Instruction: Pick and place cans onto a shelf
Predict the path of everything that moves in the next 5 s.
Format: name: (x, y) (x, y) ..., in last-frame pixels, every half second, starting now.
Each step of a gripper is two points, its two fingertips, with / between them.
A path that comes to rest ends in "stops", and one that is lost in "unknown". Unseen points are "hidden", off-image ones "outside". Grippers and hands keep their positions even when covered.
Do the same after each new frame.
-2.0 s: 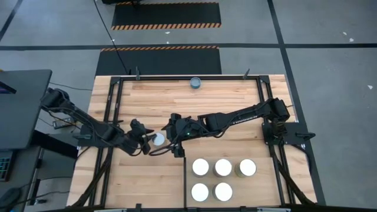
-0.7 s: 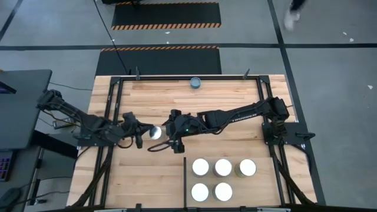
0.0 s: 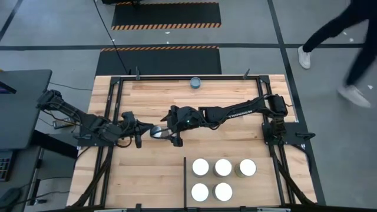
large silver-topped can: (157, 131) (159, 131) (163, 130) (166, 130) (179, 140) (209, 162) (243, 190) (252, 203) (249, 198) (248, 191) (248, 192)
robot's left gripper: (153, 125)/(153, 125) (154, 124)/(154, 124) (161, 124)/(161, 124) (161, 124)/(161, 125) (157, 126)/(156, 137) (157, 123)/(156, 133) stops
robot's right gripper: (162, 139)/(161, 122) (161, 138)/(160, 121) (161, 140)/(159, 124) (160, 139)/(159, 126) (166, 140)/(166, 124) (206, 177)/(201, 156) (244, 208)/(238, 186) outside/(246, 200) (244, 210)/(244, 191) (242, 201)/(243, 183) (240, 202)/(242, 182)

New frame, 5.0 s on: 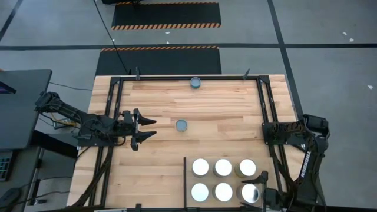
robot's right gripper: (240, 202)/(242, 182) (241, 210)/(242, 187) outside/(242, 196) (243, 209)/(241, 191) (241, 204)/(239, 187) outside/(241, 203) outside/(235, 201) (194, 174)/(189, 152) (159, 118)/(163, 102) (155, 118)/(161, 106) (164, 117)/(170, 106)

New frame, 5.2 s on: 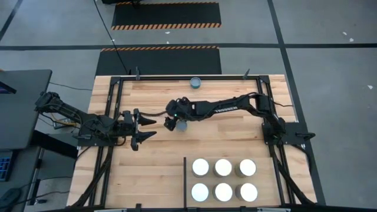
small orange can with grey top: (181, 125) (181, 125) hidden hidden hidden hidden hidden (200, 118) (231, 129) (253, 151) (271, 171)
robot's right gripper: (166, 118)/(173, 108) (162, 111)/(172, 103) (174, 123)/(181, 113) (175, 133)/(179, 121) (179, 131)/(183, 119) (179, 131)/(182, 120) (174, 123)/(178, 112) (194, 123)/(195, 110) (230, 137)/(227, 123) (264, 155)/(256, 143) (276, 183)/(269, 170)

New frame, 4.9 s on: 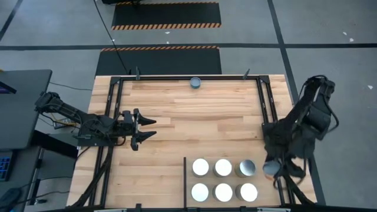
small orange can with grey top: (271, 169) (270, 181) (270, 193) (269, 196) (269, 194) stops
robot's right gripper: (275, 178)/(267, 165) (276, 193)/(269, 178) (275, 204)/(267, 188) (272, 206)/(262, 193) (273, 203)/(262, 190) (277, 201)/(263, 188) (280, 202)/(265, 188) (281, 186)/(267, 173) (279, 173)/(266, 159) (272, 162)/(260, 146) (232, 145)/(226, 126)

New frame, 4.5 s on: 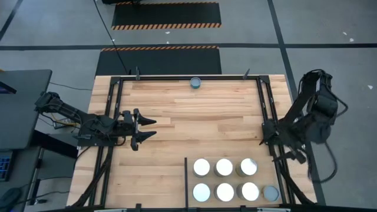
robot's right gripper: (272, 162)/(260, 146) (232, 145)/(226, 126) (200, 115)/(204, 100) (181, 121)/(185, 109) (175, 111)/(184, 101) (181, 112)/(190, 104) (190, 110)/(199, 104) (191, 103)/(202, 98) (191, 101)/(201, 97) (191, 98)/(201, 93) (188, 102)/(196, 94)

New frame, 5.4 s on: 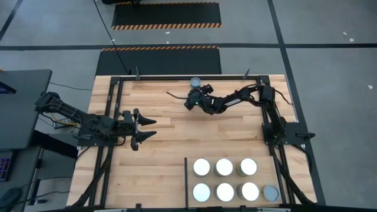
robot's right gripper: (189, 94)/(198, 87) (188, 93)/(197, 85) (188, 92)/(196, 84) (188, 92)/(196, 84) (187, 96)/(194, 87) (186, 100)/(193, 91) (190, 95)/(199, 87) (192, 91)/(201, 85) (194, 89)/(204, 83) (197, 86)/(208, 82) (198, 88)/(206, 84)

